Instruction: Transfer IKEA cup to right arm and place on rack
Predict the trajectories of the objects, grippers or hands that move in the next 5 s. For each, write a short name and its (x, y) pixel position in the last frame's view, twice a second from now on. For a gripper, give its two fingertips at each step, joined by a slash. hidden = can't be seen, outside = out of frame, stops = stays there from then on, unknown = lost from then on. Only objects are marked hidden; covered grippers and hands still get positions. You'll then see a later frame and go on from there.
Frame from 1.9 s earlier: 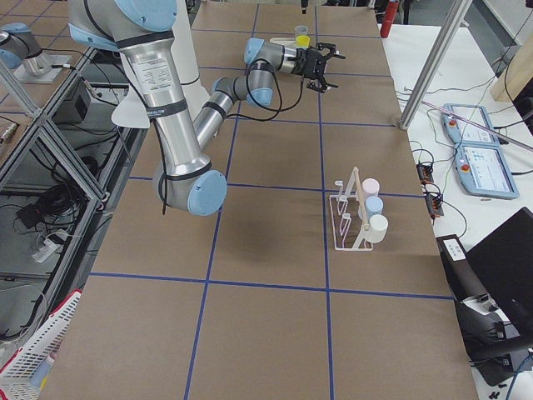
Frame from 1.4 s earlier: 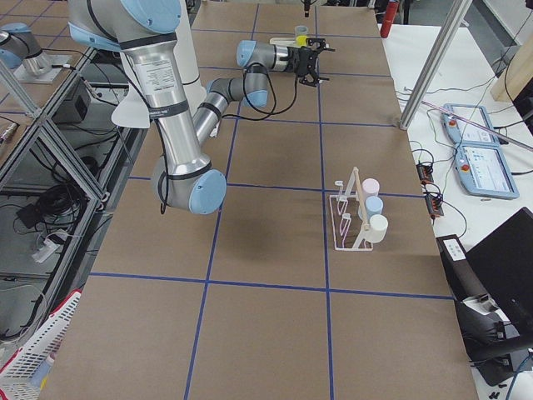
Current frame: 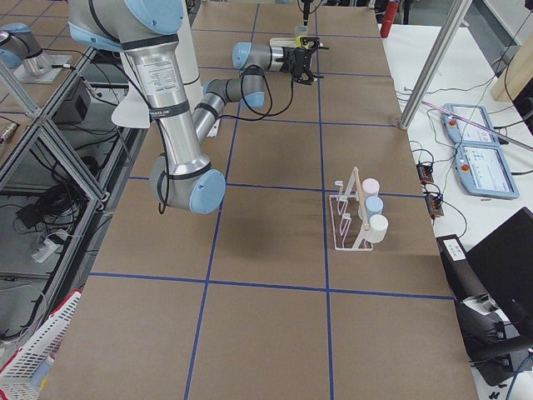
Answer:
robot's left gripper: (305, 18)/(304, 26) (304, 23)/(302, 30) (302, 28)/(301, 31) (301, 29)/(301, 32) (301, 29)/(301, 29) (307, 14)/(307, 14) outside outside outside (322, 3)/(322, 3) (320, 13)/(320, 13)
robot's right gripper: (328, 50)/(323, 76) (328, 51)/(323, 77) (328, 51)/(323, 77) (328, 51)/(323, 77) (328, 51)/(323, 77) (329, 54)/(324, 80) (324, 50)/(319, 75) (315, 42)/(310, 67) (304, 30)/(299, 54) (300, 26)/(296, 50) (303, 26)/(298, 49)

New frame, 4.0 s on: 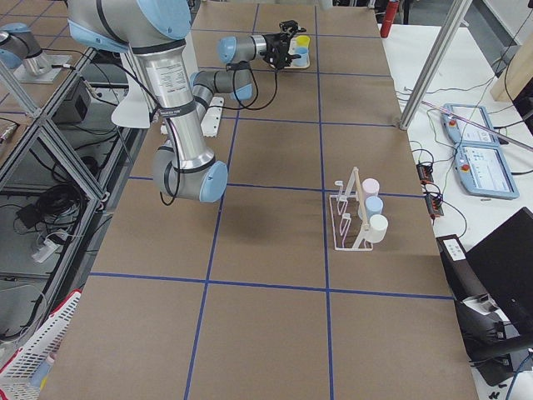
grey cup: hidden hidden hidden (319, 14) (312, 23) (307, 30) (306, 32) (305, 34) (305, 36) stops
robot's left gripper: outside (322, 4)/(322, 3) (320, 14)/(320, 13) (310, 24)/(311, 23) (303, 32)/(303, 32) (300, 37)/(300, 37) (299, 39)/(300, 38) (298, 42)/(298, 42) (297, 43)/(297, 42) (297, 43)/(297, 43) (295, 49)/(298, 39)

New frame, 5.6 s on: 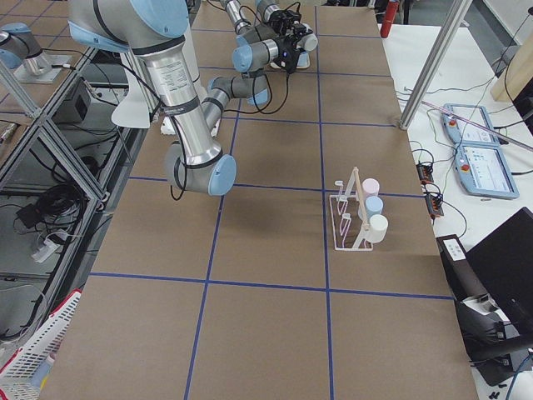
grey cup: (306, 40) (318, 59) (329, 78) (340, 99) (355, 138) (362, 163) (363, 180) (360, 192) (357, 204) (354, 206) (352, 208)
robot's left gripper: (292, 51)/(298, 31) (295, 52)/(299, 33) (309, 45)/(313, 30) (321, 32)/(324, 23) (323, 23)/(325, 18) (317, 12)/(318, 12) (313, 6)/(312, 10) (310, 6)/(308, 11) stops
robot's right gripper: (311, 32)/(306, 48) (320, 46)/(317, 63) (334, 63)/(332, 81) (344, 92)/(342, 109) (359, 132)/(357, 148) (367, 159)/(364, 174) (370, 180)/(367, 195) (368, 193)/(364, 208) (361, 195)/(358, 210) (356, 196)/(354, 211) (356, 199)/(354, 214)

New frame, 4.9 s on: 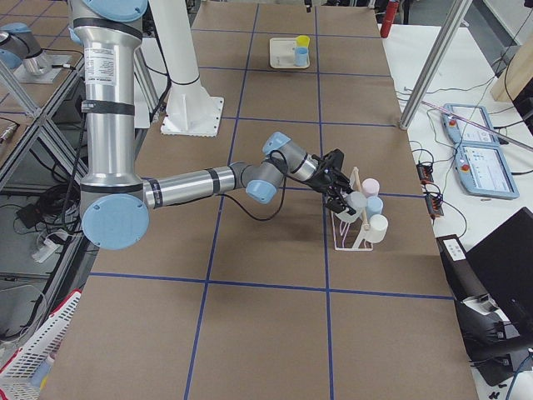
grey cup: (352, 208) (352, 210) (351, 212) (350, 214) (343, 223) stops
robot's left gripper: (309, 8)/(308, 12) (309, 8)/(308, 12) (309, 8)/(308, 12) (309, 8)/(308, 12) (309, 8)/(308, 12) (309, 8)/(308, 12) (308, 8)/(306, 12) (305, 11)/(304, 15) (301, 22)/(300, 26) (304, 28)/(304, 33) (303, 31)/(303, 37)
robot's right gripper: (356, 198)/(354, 213) (356, 201)/(354, 215) (355, 204)/(353, 218) (354, 206)/(352, 220) (354, 204)/(351, 221) (354, 199)/(351, 218) (356, 167)/(353, 189) (360, 129)/(355, 156) (353, 99)/(348, 127) (344, 88)/(339, 115) (341, 84)/(336, 110)

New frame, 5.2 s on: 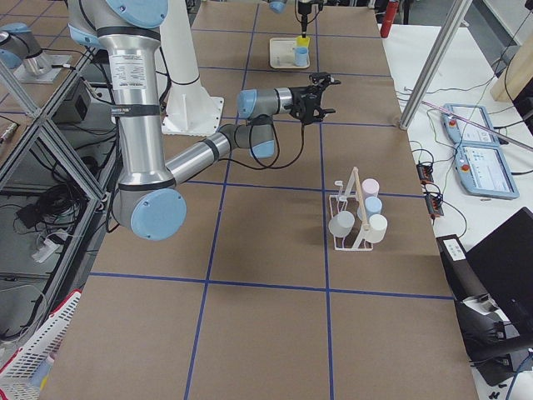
yellow cup: (302, 43) (302, 43) (302, 43) (304, 41) (313, 27) (322, 12) (329, 5) (333, 3) (326, 12) (316, 23) (307, 35)
robot's left gripper: (303, 32)/(303, 38) (303, 35)/(302, 41) (302, 38)/(301, 42) (301, 39)/(301, 40) (311, 21)/(311, 21) (322, 4)/(322, 4) outside (330, 3)/(330, 2) (323, 13)/(323, 13) (308, 32)/(308, 31) (305, 41)/(305, 41)
robot's right gripper: (340, 84)/(335, 110) (339, 83)/(334, 110) (339, 84)/(334, 110) (339, 84)/(334, 110) (337, 86)/(332, 111) (333, 85)/(328, 110) (328, 84)/(324, 109) (323, 80)/(319, 103) (318, 73)/(314, 96) (310, 63)/(306, 85) (303, 52)/(299, 73)

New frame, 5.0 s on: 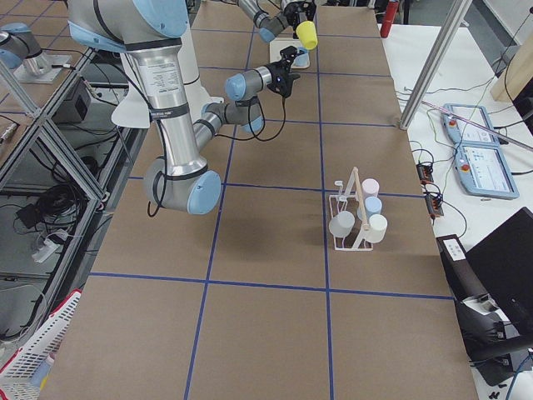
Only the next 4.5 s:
yellow cup: (306, 35) (315, 35) (317, 37) (314, 41) (312, 44) (309, 47) (308, 50) stops
robot's left gripper: (305, 41)/(305, 41) (312, 42)/(312, 41) (316, 42)/(317, 41) (311, 47)/(311, 46) (306, 51)/(306, 51) (304, 54)/(304, 53) (302, 56)/(302, 55) (301, 57)/(301, 57) (301, 58)/(301, 56) (298, 64)/(303, 46)
robot's right gripper: (303, 51)/(299, 73) (305, 44)/(300, 64) (307, 38)/(302, 59) (310, 40)/(305, 60) (311, 41)/(306, 62) (312, 42)/(307, 63) (312, 43)/(307, 63) (312, 43)/(307, 63) (314, 45)/(310, 60) (316, 45)/(312, 60)

